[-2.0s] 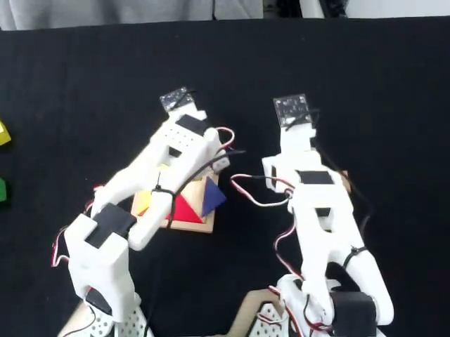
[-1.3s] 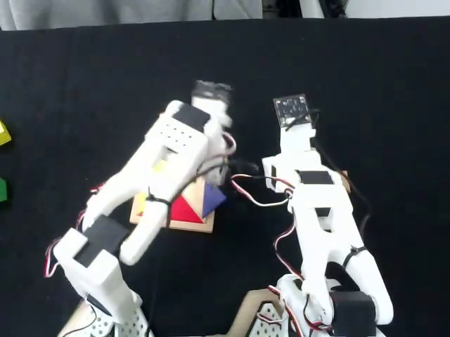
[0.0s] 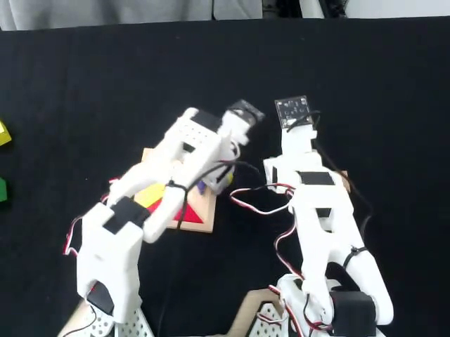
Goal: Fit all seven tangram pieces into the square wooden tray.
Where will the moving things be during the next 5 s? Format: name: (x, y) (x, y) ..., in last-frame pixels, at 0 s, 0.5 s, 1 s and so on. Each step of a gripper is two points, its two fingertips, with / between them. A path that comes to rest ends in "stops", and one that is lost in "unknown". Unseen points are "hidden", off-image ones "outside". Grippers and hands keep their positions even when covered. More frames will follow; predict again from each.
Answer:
square wooden tray: (177, 190) (177, 190) (177, 190) (180, 189) (184, 188) (184, 188) (184, 188) (186, 193) stops
purple triangle: (200, 178) (198, 176) (198, 176) (205, 174) (212, 172) (212, 172) (212, 172) (209, 172) stops
large yellow triangle: (156, 185) (156, 185) (156, 185) (159, 182) (162, 180) (162, 180) (163, 180) (165, 192) stops
large red triangle: (173, 208) (173, 208) (173, 208) (175, 206) (176, 205) (176, 205) (176, 205) (185, 211) stops
left gripper: (222, 187)/(197, 175) (213, 179)/(189, 172) (195, 167)/(172, 163) (199, 169)/(177, 165) (189, 161)/(168, 160) (157, 166)/(137, 167) (141, 184)/(124, 183) (148, 199)/(133, 197) (114, 193)/(98, 196) (110, 195)/(96, 198) (106, 196)/(93, 200)
right gripper: (289, 195)/(302, 194) (289, 195)/(302, 194) (289, 195)/(302, 194) (289, 195)/(302, 194) (289, 195)/(302, 194) (274, 187)/(287, 184) (256, 175)/(268, 171) (238, 167)/(250, 162) (271, 161)/(284, 157) (291, 172)/(307, 166) (312, 183)/(331, 174)

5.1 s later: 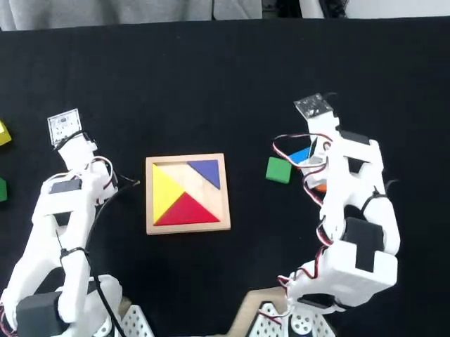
orange parallelogram: (323, 180) (322, 182) (321, 184) (316, 176) (255, 178) (224, 183) (218, 189) (211, 195) (210, 197) stops
right gripper: (316, 185)/(335, 176) (315, 186)/(333, 178) (314, 187)/(330, 180) (310, 180)/(326, 173) (246, 183)/(264, 176) (217, 185)/(233, 182) (211, 190)/(227, 187) (204, 196)/(220, 193) (203, 198)/(218, 195) stops

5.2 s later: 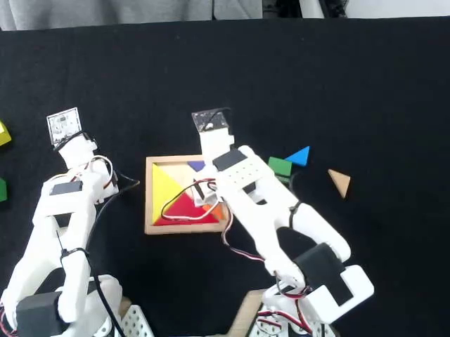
right gripper: (202, 200)/(218, 197) (202, 204)/(219, 198) (205, 209)/(221, 201) (193, 195)/(210, 187) (193, 195)/(210, 187) (193, 195)/(209, 187) (199, 193)/(215, 186) (228, 182)/(247, 177) (256, 171)/(278, 169) (272, 169)/(297, 169) (274, 170)/(301, 171)

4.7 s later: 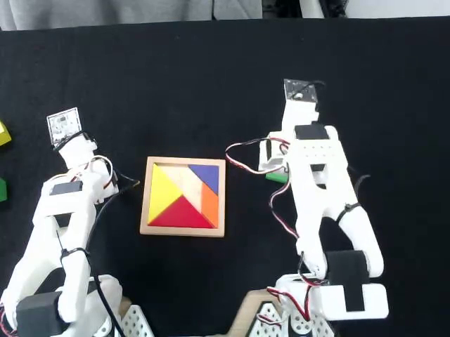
green square piece: (278, 170) (278, 170) (278, 170) (278, 170) (278, 170) (278, 170) (280, 169) (282, 168) (281, 165) (279, 156) (282, 150)
right gripper: (275, 171)/(302, 172) (273, 168)/(300, 170) (271, 166)/(298, 168) (269, 163)/(296, 166) (267, 166)/(295, 170) (265, 168)/(294, 172) (267, 167)/(293, 171) (270, 166)/(294, 170) (270, 163)/(293, 166) (269, 153)/(291, 158) (271, 147)/(295, 150)

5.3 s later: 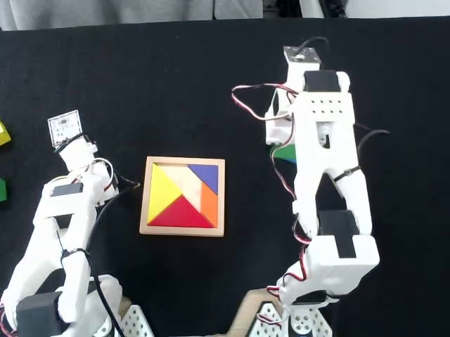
green square piece: (285, 147) (291, 147) (280, 149) (269, 150) (258, 151) (239, 156) (221, 162) (199, 180) (188, 184) (187, 190) (190, 187)
right gripper: (274, 144)/(297, 146) (279, 145)/(303, 146) (268, 147)/(292, 146) (257, 149)/(281, 146) (246, 151)/(270, 147) (227, 158)/(251, 151) (210, 166)/(233, 157) (188, 185)/(209, 173) (178, 191)/(197, 176) (178, 198)/(196, 182) (182, 196)/(199, 180)

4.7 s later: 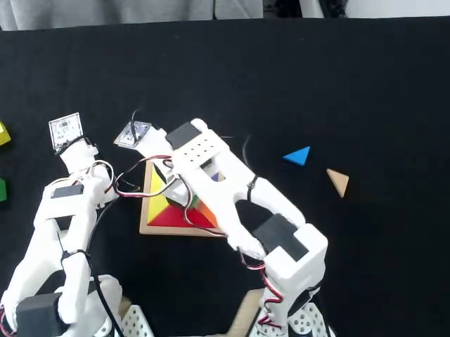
green square piece: (189, 194) (190, 183) (188, 180) stops
right gripper: (181, 201)/(198, 185) (182, 193)/(200, 177) (180, 191)/(198, 174) (177, 188)/(195, 172) (176, 187)/(194, 170) (176, 188)/(194, 171) (176, 188)/(194, 171) (175, 189)/(195, 170) (174, 190)/(196, 169) (181, 176)/(202, 159) (255, 146)/(279, 136)

